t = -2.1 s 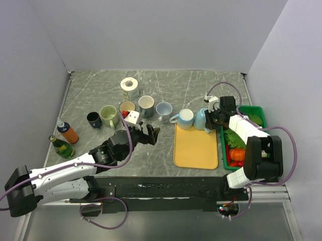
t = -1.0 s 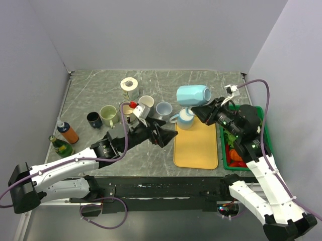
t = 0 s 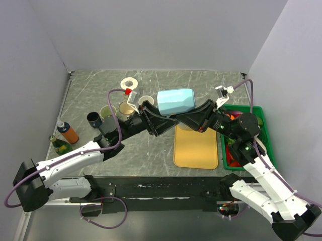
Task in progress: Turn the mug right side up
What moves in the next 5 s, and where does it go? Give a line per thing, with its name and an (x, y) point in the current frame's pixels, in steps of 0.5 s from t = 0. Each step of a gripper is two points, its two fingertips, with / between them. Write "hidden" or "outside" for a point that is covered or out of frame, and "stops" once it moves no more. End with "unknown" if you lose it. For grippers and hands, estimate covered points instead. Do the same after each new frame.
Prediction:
light blue faceted mug: (176, 102) (178, 102) (173, 104) (160, 108) hidden hidden (116, 129) stops
robot's left gripper: (177, 115)/(178, 121) (177, 118)/(178, 119) (176, 118)/(177, 119) (149, 125)/(151, 125) (125, 132)/(128, 132) (120, 144)/(123, 143) (120, 146)/(123, 145) (119, 145)/(124, 144) (113, 141)/(126, 137) (110, 135)/(128, 131) (114, 133)/(131, 131)
robot's right gripper: (177, 115)/(177, 114) (177, 114)/(177, 113) (177, 116)/(180, 114) (184, 120)/(196, 119) (187, 127)/(201, 126) (187, 130)/(201, 130) (183, 133)/(196, 134) (185, 135)/(199, 137) (187, 128)/(202, 132) (182, 114)/(196, 124) (178, 116)/(187, 129)

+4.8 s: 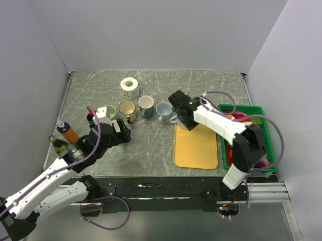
blue and white gradient mug: (185, 119) (185, 119) (186, 120) (191, 126) (193, 127) (194, 127) (194, 127) (193, 128) (193, 130) (187, 114) (175, 104)
robot's left gripper: (112, 133)/(129, 131) (115, 134)/(133, 132) (115, 134)/(133, 132) (117, 135)/(134, 133) (119, 133)/(135, 133) (120, 133)/(136, 133) (121, 132)/(137, 132) (121, 132)/(137, 132) (125, 133)/(141, 134) (143, 130)/(154, 135) (162, 131)/(167, 138)
robot's right gripper: (179, 112)/(189, 125) (178, 114)/(184, 127) (179, 117)/(185, 130) (189, 127)/(195, 135) (187, 125)/(196, 131) (188, 126)/(193, 129) (188, 129)/(193, 133) (190, 130)/(191, 131) (190, 134)/(192, 136) (185, 125)/(187, 125) (176, 116)/(176, 116)

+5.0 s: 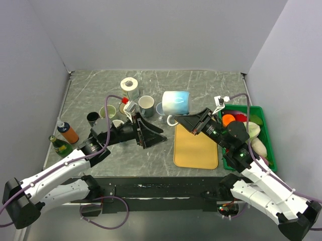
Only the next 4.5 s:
blue and white gradient mug: (176, 104) (170, 106) (165, 110) (159, 110) (153, 110) hidden hidden hidden hidden (143, 129)
robot's left gripper: (162, 131)/(167, 138) (166, 126)/(169, 133) (165, 124)/(167, 129) (167, 126)/(168, 126) (160, 126)/(161, 127) (140, 135)/(142, 135) (139, 140)/(142, 140) (140, 143)/(142, 143) (134, 141)/(149, 143) (130, 131)/(148, 131)
robot's right gripper: (176, 116)/(176, 116) (171, 120)/(171, 119) (168, 122)/(168, 121) (167, 121)/(167, 121) (167, 123)/(172, 124) (181, 131)/(192, 136) (182, 134)/(193, 139) (182, 134)/(193, 140) (181, 134)/(194, 140) (186, 131)/(199, 138)

